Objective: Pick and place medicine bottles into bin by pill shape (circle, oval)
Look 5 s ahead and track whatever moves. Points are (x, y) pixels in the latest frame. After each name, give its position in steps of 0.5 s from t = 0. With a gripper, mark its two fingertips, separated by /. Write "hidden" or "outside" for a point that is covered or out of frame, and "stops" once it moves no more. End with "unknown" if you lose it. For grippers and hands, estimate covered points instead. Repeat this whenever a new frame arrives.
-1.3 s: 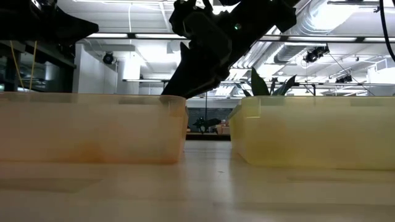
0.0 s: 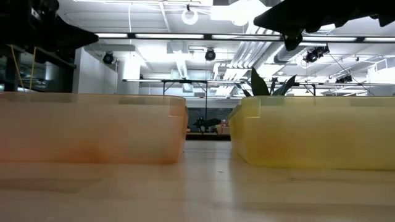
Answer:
robot's left gripper: (99, 36)/(99, 36) (103, 53)/(103, 53) stops
robot's right gripper: (255, 20)/(255, 20) (255, 22)/(255, 22) (276, 20)/(276, 20) (310, 18)/(310, 18) (321, 18)/(321, 18) (315, 30)/(315, 30) (310, 43)/(310, 43) (312, 48)/(312, 48) (308, 59)/(308, 59) stops

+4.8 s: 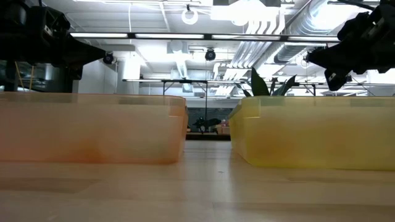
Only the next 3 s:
robot's left gripper: (106, 53)/(106, 53) (106, 53)/(106, 53) (89, 37)/(89, 37) stops

